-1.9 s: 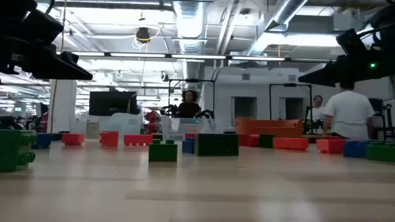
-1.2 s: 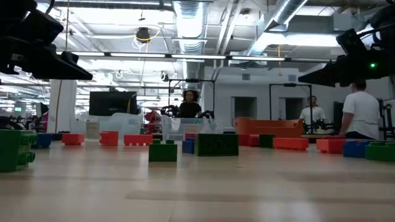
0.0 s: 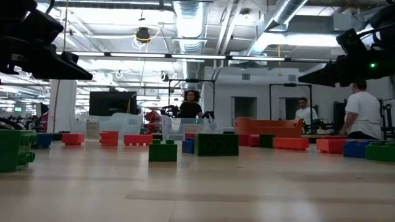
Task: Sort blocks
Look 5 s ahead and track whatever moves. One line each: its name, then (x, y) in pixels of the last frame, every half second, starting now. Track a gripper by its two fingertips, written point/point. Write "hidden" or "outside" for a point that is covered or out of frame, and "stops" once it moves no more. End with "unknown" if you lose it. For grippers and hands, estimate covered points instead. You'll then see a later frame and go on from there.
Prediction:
robot's left gripper: (91, 82)/(87, 82) (97, 72)/(94, 74) (96, 75)/(92, 79) (104, 44)/(102, 41) (103, 52)/(101, 47) (113, 48)/(113, 43) (140, 60)/(140, 58) (138, 103)/(139, 103) (139, 123)/(139, 125) (137, 136)/(136, 139) (135, 138)/(134, 142)
robot's right gripper: (300, 82)/(302, 81) (300, 82)/(302, 81) (300, 82)/(302, 81) (298, 73)/(302, 81) (298, 71)/(302, 80) (294, 66)/(294, 76) (284, 77)/(284, 84) (278, 78)/(278, 84) stops

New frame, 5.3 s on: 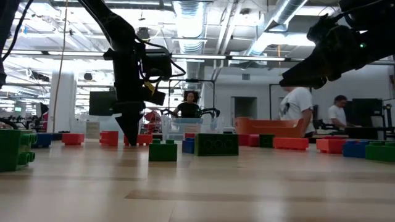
long red block: (138, 140) (141, 135) (131, 122) (118, 108) (102, 115) hidden hidden hidden hidden hidden (99, 135)
red block: (109, 138) (109, 138) (109, 138) (109, 138) (109, 138) (109, 138) (109, 138) (109, 136) (107, 124) (105, 111) (103, 107)
robot's left gripper: (135, 143)/(133, 147) (138, 138)/(137, 139) (136, 106)/(137, 107) (114, 103)/(116, 104) (96, 117)/(100, 119) (106, 103)/(106, 105) (115, 109)/(101, 113) (115, 128)/(95, 131) (107, 141)/(93, 143) (107, 119)/(103, 120) (96, 108)/(96, 110)
robot's right gripper: (282, 78)/(280, 84) (282, 78)/(280, 85) (283, 80)/(281, 86) (284, 82)/(282, 88) (284, 82)/(282, 88) (283, 83)/(282, 89) (280, 82)/(279, 87) (280, 81)/(279, 86) (280, 81)/(279, 86) (280, 81)/(279, 86) (271, 73)/(271, 78)

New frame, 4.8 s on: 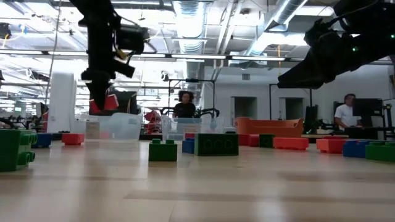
red block: (104, 104) (101, 112) (101, 124) (104, 135) stops
red block: (195, 138) (195, 138) (195, 138) (195, 138) (195, 138) (195, 138) (195, 138) (195, 138) (195, 138) (180, 130) (156, 117)
robot's left gripper: (101, 108)/(100, 109) (95, 113)/(95, 115) (96, 118)/(96, 120) (102, 105)/(101, 108) (128, 92)/(121, 91) (179, 105)/(180, 107) (201, 121)/(204, 124) (194, 131)/(197, 133) (195, 134)/(199, 137) (192, 142)/(193, 142) (176, 95)/(177, 95)
robot's right gripper: (278, 80)/(278, 85) (259, 78)/(259, 81) (257, 84)/(258, 86) (258, 86)/(258, 87) (262, 93)/(262, 94) (258, 96)/(258, 95) (264, 82)/(264, 83) (264, 80)/(264, 81) (264, 77)/(263, 79) (263, 76)/(262, 78) (265, 79)/(263, 81)

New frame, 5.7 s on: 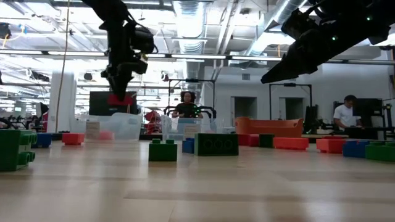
red block: (121, 99) (172, 107) hidden hidden hidden hidden hidden hidden hidden hidden hidden
small red block: (73, 139) (73, 139) (73, 139) (73, 139) (73, 139) (73, 139) (73, 139) (74, 139) (93, 126) (138, 97) (163, 94)
robot's left gripper: (122, 100)/(123, 100) (180, 104)/(181, 104) (183, 104)/(187, 103) (161, 65)/(157, 61) (97, 103)/(89, 104) (74, 117)/(63, 122) (75, 127)/(66, 134) (71, 139)/(63, 143) (84, 130)/(83, 132) (134, 103)/(136, 102) (163, 101)/(166, 98)
robot's right gripper: (263, 80)/(262, 82) (257, 87)/(257, 87) (257, 89)/(256, 89) (264, 102)/(263, 100) (265, 100)/(263, 99) (262, 97)/(261, 96) (262, 96)/(261, 95) (261, 94)/(260, 94) stops

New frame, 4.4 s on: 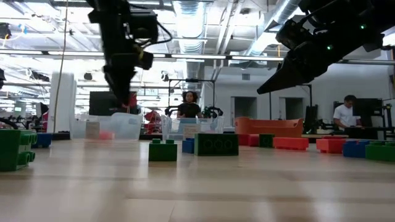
small red block: (128, 101) (159, 94) (158, 89) (145, 81) (131, 72) (125, 82) (124, 103) (123, 125) (122, 134) stops
blue block: (40, 141) (40, 141) (40, 141) (40, 141) (40, 141) (40, 141) (40, 141) (40, 141) (40, 141) (40, 141) (53, 136)
robot's left gripper: (125, 105)/(127, 105) (160, 100)/(163, 98) (143, 104)/(147, 102) (111, 89)/(110, 89) (133, 53)/(132, 49) (104, 106)/(108, 107) (109, 91)/(113, 93) (78, 80)/(80, 79) (59, 96)/(55, 101) (39, 125)/(34, 131) (33, 140)/(29, 145)
robot's right gripper: (259, 92)/(258, 92) (260, 93)/(259, 93) (261, 94)/(260, 95) (261, 97)/(260, 97) (262, 100)/(261, 99) (259, 92)/(258, 93) (259, 92)/(257, 93) (259, 93)/(258, 94) (262, 92)/(259, 93) (260, 88)/(258, 90) (260, 88)/(258, 90)

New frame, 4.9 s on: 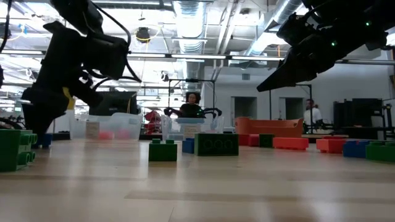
blue block: (40, 141) (106, 119) (172, 97) (190, 62) (208, 27) (210, 20) (210, 20) (221, 39) (246, 80) hidden hidden
robot's left gripper: (35, 137)/(30, 143) (62, 132)/(60, 135) (178, 97)/(181, 96) (212, 34)/(216, 31) (213, 21)/(218, 16) (213, 18)/(218, 14) (212, 20)/(218, 15) (206, 24)/(217, 16) (197, 39)/(206, 33) (165, 82)/(170, 81) (131, 62)/(133, 54)
robot's right gripper: (260, 88)/(258, 90) (260, 88)/(258, 90) (251, 76)/(252, 77) (239, 39)/(247, 40) (211, 39)/(221, 37) (203, 30)/(213, 29) (205, 30)/(211, 29) (212, 34)/(217, 33) (253, 99)/(256, 97) (265, 116)/(270, 113) (255, 99)/(261, 97)

